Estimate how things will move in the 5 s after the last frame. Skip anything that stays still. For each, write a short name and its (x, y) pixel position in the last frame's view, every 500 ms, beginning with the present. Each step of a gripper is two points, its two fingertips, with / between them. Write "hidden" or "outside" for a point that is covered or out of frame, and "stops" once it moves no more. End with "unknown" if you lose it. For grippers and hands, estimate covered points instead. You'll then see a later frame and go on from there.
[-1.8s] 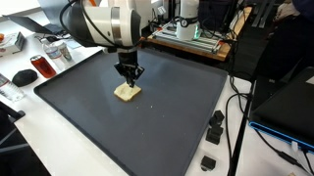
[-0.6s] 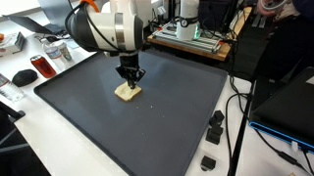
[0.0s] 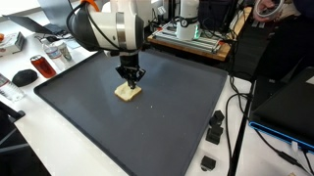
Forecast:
gripper: (130, 85)/(134, 86) (130, 85)/(134, 86) (130, 85)/(134, 86) (130, 85)/(134, 86) (130, 85)/(134, 86) (130, 85)/(134, 85) (126, 81)/(130, 82) (122, 77)/(126, 78) (121, 75)/(125, 76) (123, 76)/(127, 78) (132, 77)/(136, 79)

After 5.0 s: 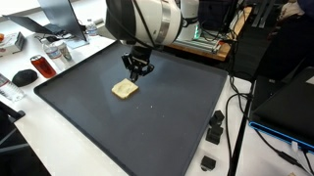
gripper: (132, 77)/(136, 79) (141, 79)/(145, 81) (144, 79)/(148, 81) (140, 72)/(145, 74) (135, 64)/(140, 65) (139, 70)/(143, 71) (117, 68)/(120, 69) (105, 71)/(105, 72) (105, 72)/(104, 74) (102, 72)/(100, 74) (107, 76)/(105, 78)

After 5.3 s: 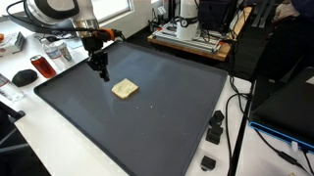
gripper: (107, 76)/(105, 78) (108, 77)/(106, 78) (114, 80)/(112, 82) (114, 80)/(112, 82) (112, 78)/(109, 79) (115, 78)/(112, 79) (116, 78)/(113, 79) (118, 79)/(114, 80) (118, 79)/(115, 81) (106, 72)/(102, 73) (98, 63)/(94, 64)

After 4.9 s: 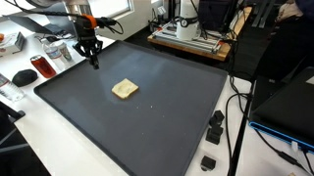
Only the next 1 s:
gripper: (97, 64)/(94, 65) (107, 59)/(105, 61) (127, 56)/(127, 58)

